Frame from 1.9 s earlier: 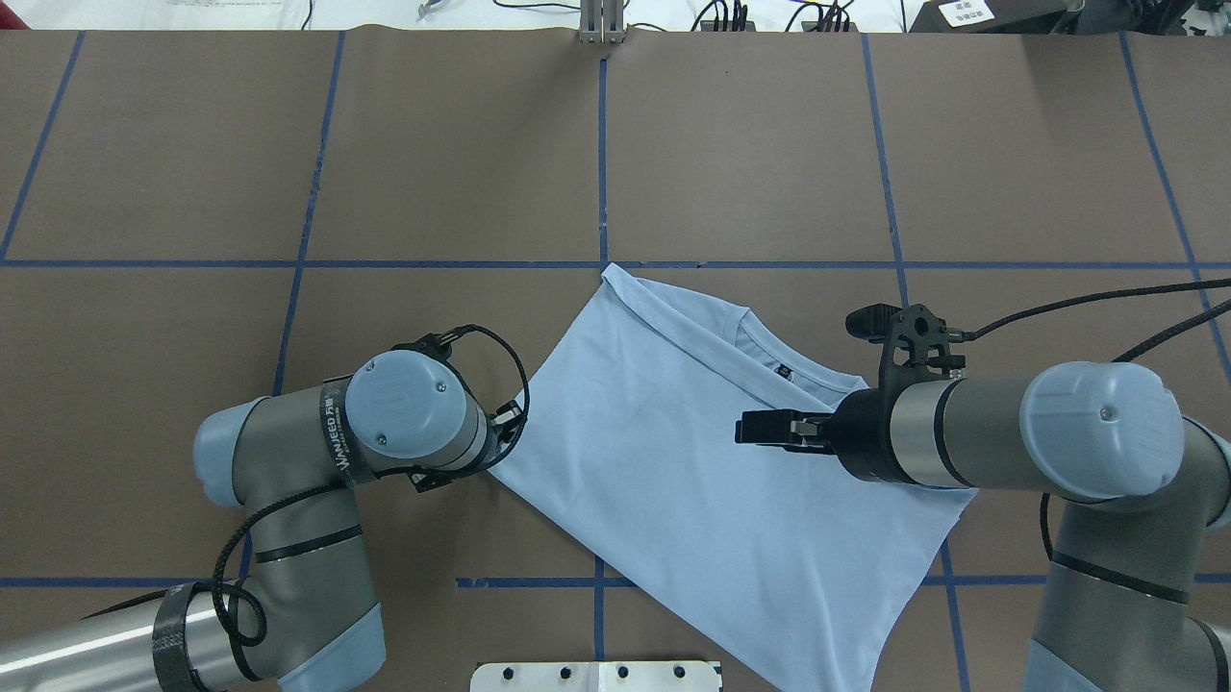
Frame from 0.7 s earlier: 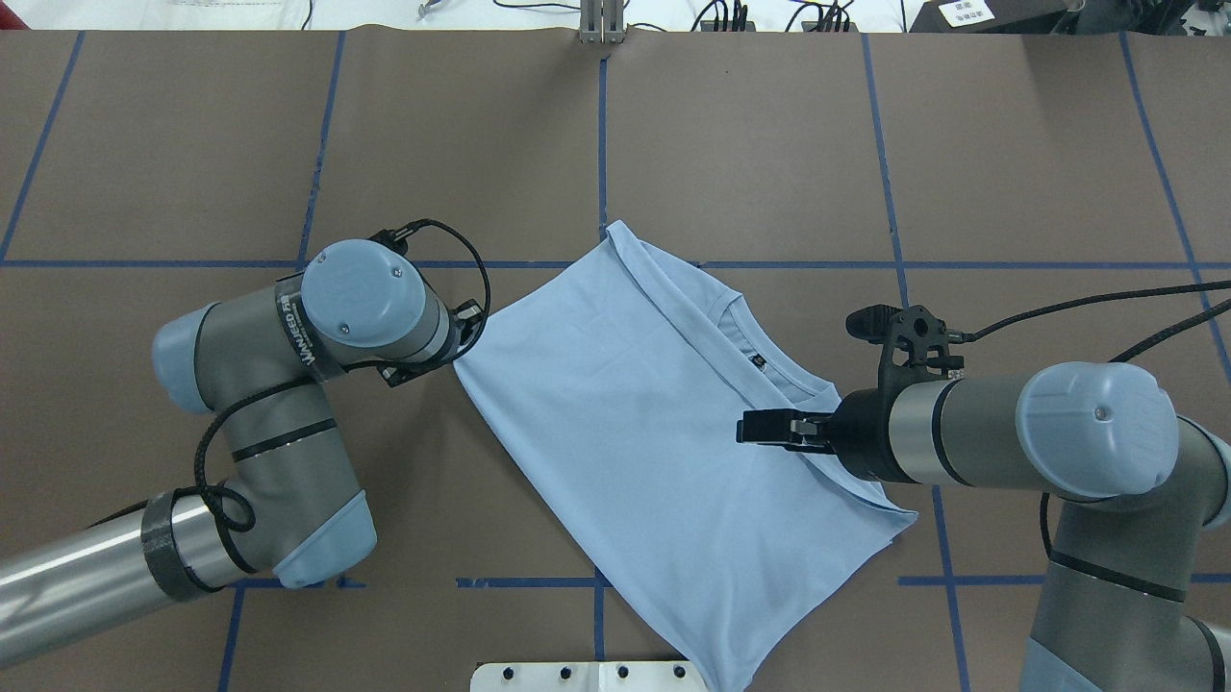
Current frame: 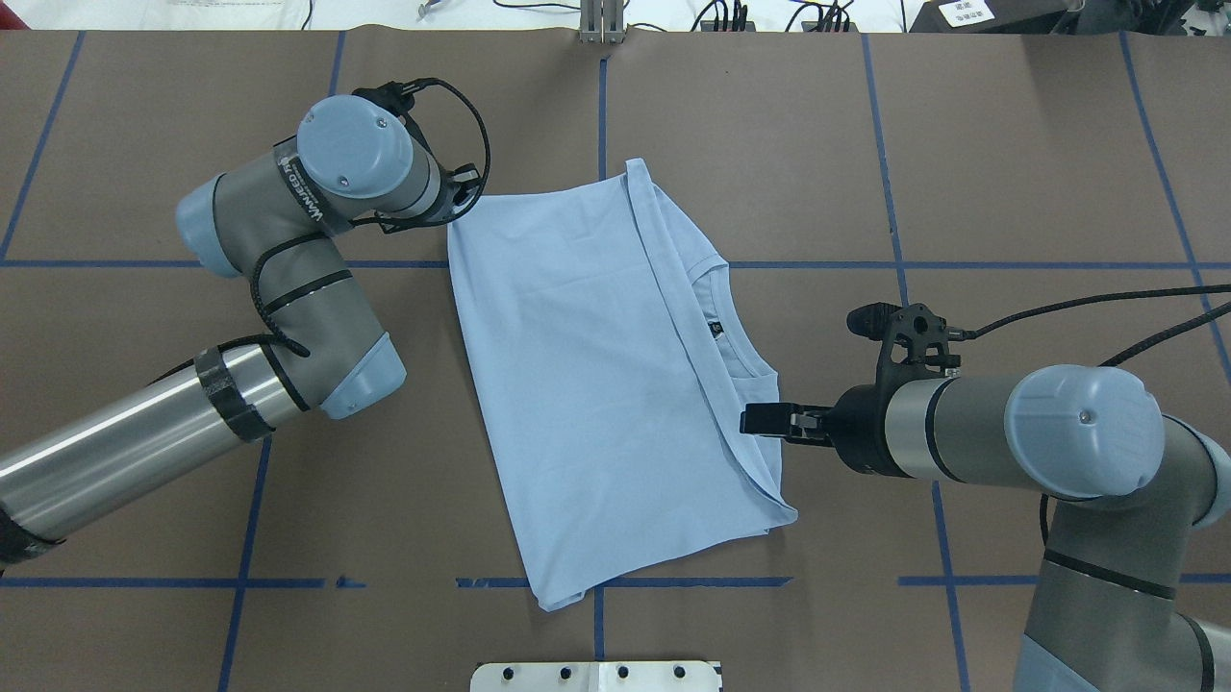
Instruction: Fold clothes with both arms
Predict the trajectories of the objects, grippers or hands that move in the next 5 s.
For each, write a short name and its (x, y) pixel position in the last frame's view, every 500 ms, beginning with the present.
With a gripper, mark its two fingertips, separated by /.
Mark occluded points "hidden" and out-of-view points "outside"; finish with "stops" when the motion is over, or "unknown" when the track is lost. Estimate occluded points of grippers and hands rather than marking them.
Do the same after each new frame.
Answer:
light blue T-shirt: (610, 379) (601, 344) stops
robot's left gripper: (449, 210)/(450, 210) (493, 156)/(493, 156) (482, 147)/(495, 143) (438, 164)/(494, 146) (404, 199)/(473, 177) (397, 235)/(470, 213) (400, 244)/(473, 222) (410, 261)/(482, 238) (422, 281)/(493, 257) (426, 288)/(497, 263) (426, 289)/(497, 266)
robot's right gripper: (743, 423)/(812, 433) (745, 420)/(814, 431) (738, 420)/(807, 430) (693, 415)/(766, 419) (681, 425)/(756, 415) (678, 448)/(749, 430) (685, 468)/(754, 447) (700, 465)/(768, 443) (736, 449)/(805, 425) (772, 432)/(841, 407) (720, 354)/(788, 328)

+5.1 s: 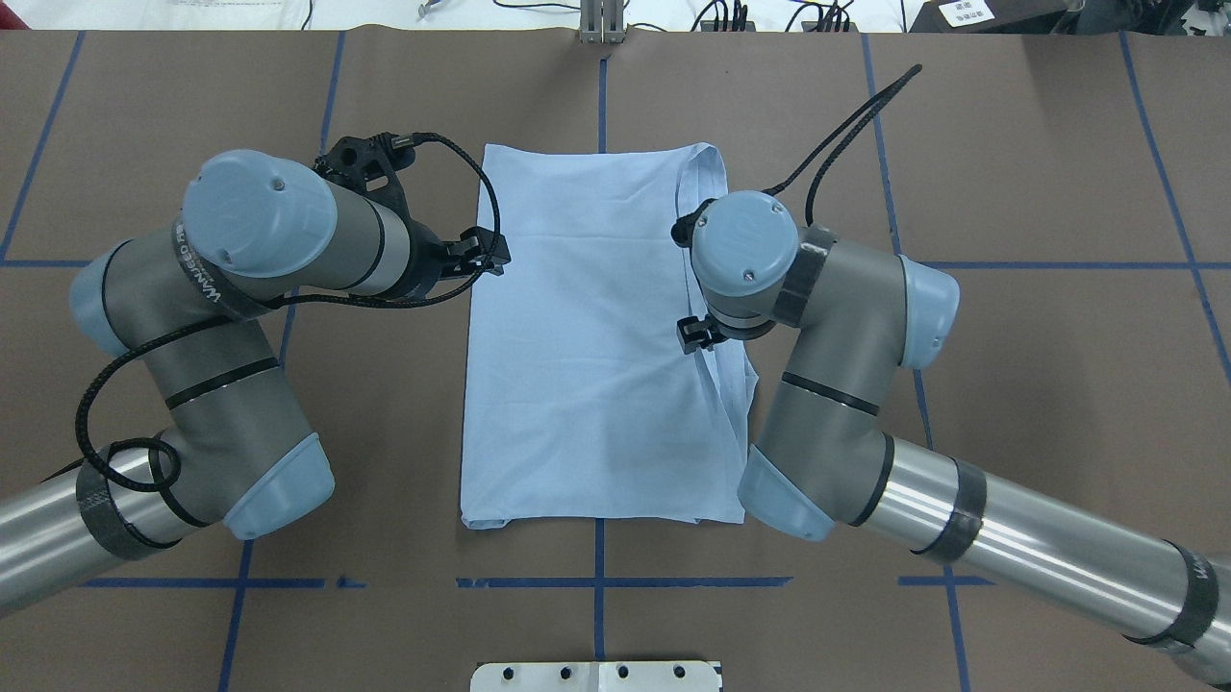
robot's left gripper: (426, 289)/(497, 266) (425, 290)/(497, 266) (426, 289)/(497, 266) (427, 289)/(498, 266) (429, 289)/(500, 266) (431, 291)/(502, 267) (433, 292)/(504, 269) (443, 324)/(513, 296) (463, 440)/(525, 396) (443, 516)/(500, 468) (446, 533)/(497, 489)
robot's right gripper: (712, 345)/(779, 319) (695, 334)/(759, 308) (696, 339)/(760, 313) (693, 341)/(756, 315) (699, 346)/(762, 320) (730, 325)/(793, 299) (754, 305)/(818, 280) (741, 283)/(810, 261) (737, 314)/(814, 303) (724, 331)/(803, 326) (723, 334)/(801, 329)

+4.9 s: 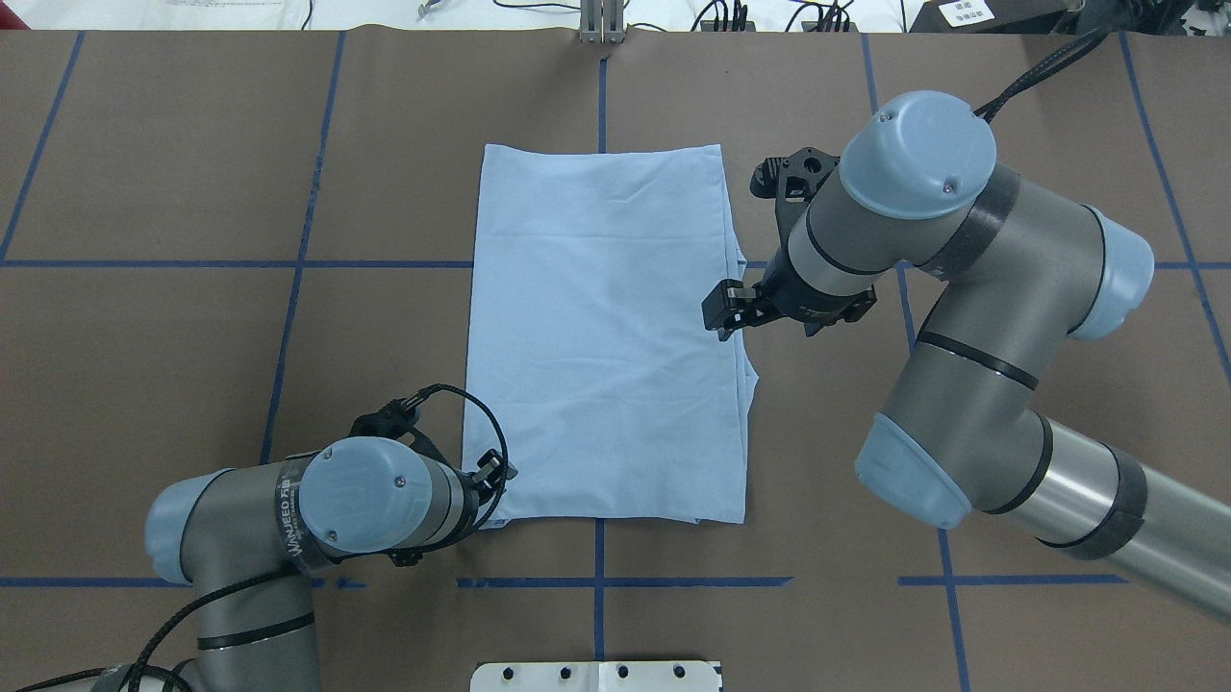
robot's left gripper: (446, 533)/(498, 487) (457, 528)/(491, 498) (475, 515)/(476, 513) (482, 522)/(483, 521) (487, 532)/(489, 530) stops
robot's right gripper: (723, 333)/(802, 329) (723, 334)/(802, 330) (724, 335)/(803, 331) (720, 343)/(799, 341) (684, 405)/(764, 420) (671, 466)/(745, 499) (687, 490)/(756, 528) stops

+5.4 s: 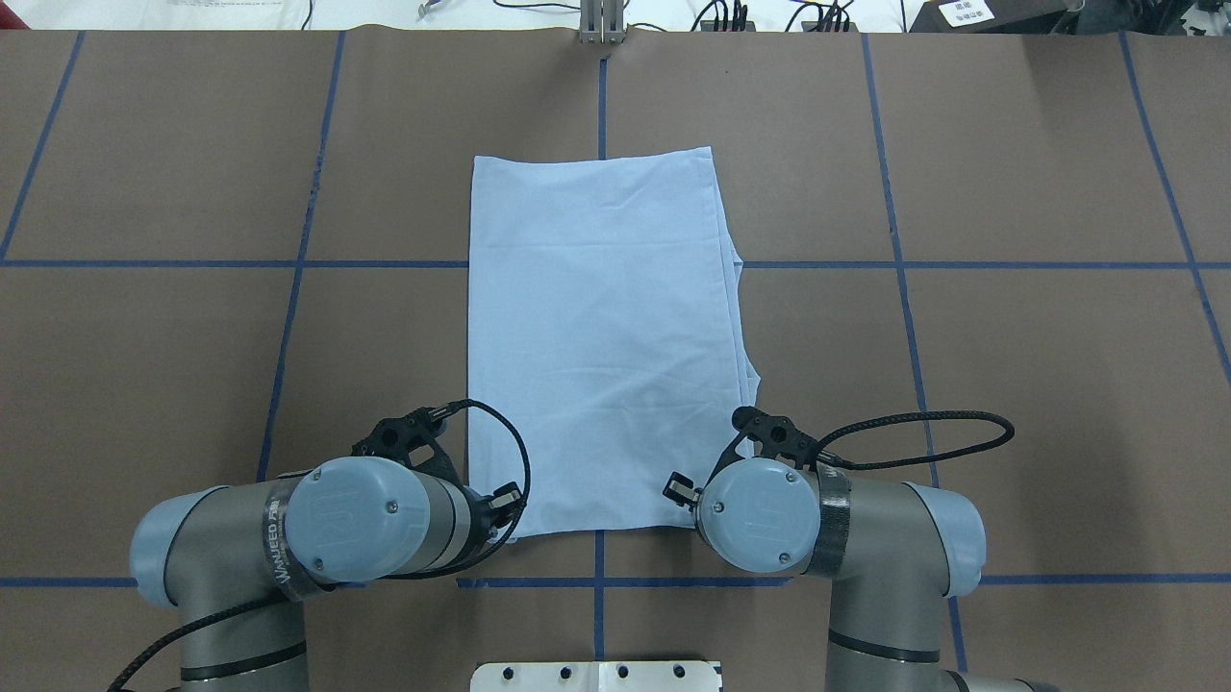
light blue T-shirt: (606, 344) (610, 352) (608, 356) (602, 382) (594, 429) (594, 419) (598, 380) (595, 369) (592, 355) stops
robot's left gripper: (489, 527)/(491, 526) (489, 525)/(490, 524) (488, 529)/(490, 528) (466, 591)/(468, 590) (447, 646)/(448, 645) (462, 528)/(464, 527) (473, 404)/(475, 403) (466, 354)/(467, 353) (466, 255)/(470, 253) (426, 217)/(470, 194) (346, 177)/(411, 156)
robot's right gripper: (696, 504)/(739, 528) (708, 511)/(711, 513) (693, 499)/(696, 500) (681, 552)/(684, 553) (678, 605)/(681, 607) (676, 494)/(679, 496) (671, 385)/(674, 387) (670, 338)/(673, 340) (658, 254)/(662, 257) (673, 179)/(720, 213) (764, 132)/(824, 163)

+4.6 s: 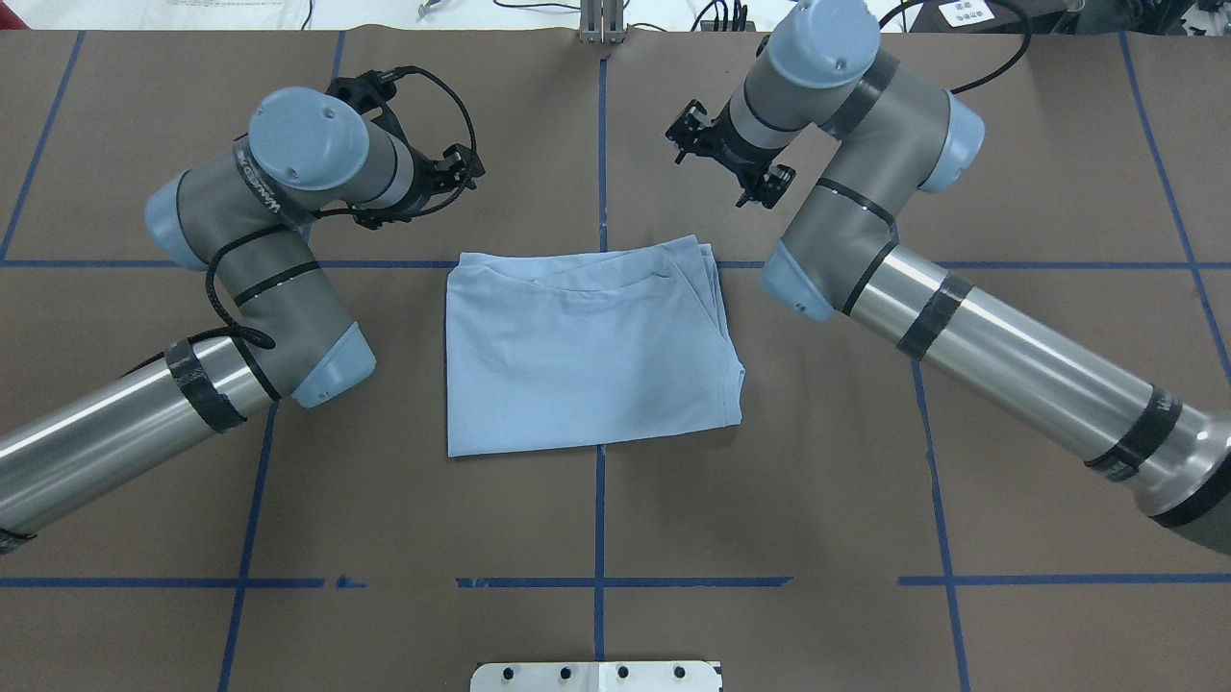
robot's left gripper: (412, 211)/(468, 184) (292, 156)/(359, 140) (1, 74)/(84, 87) outside outside outside outside outside outside stops
robot's right gripper: (683, 163)/(736, 201) (814, 126)/(877, 151) (1048, 127)/(1114, 126) outside outside outside outside outside stops

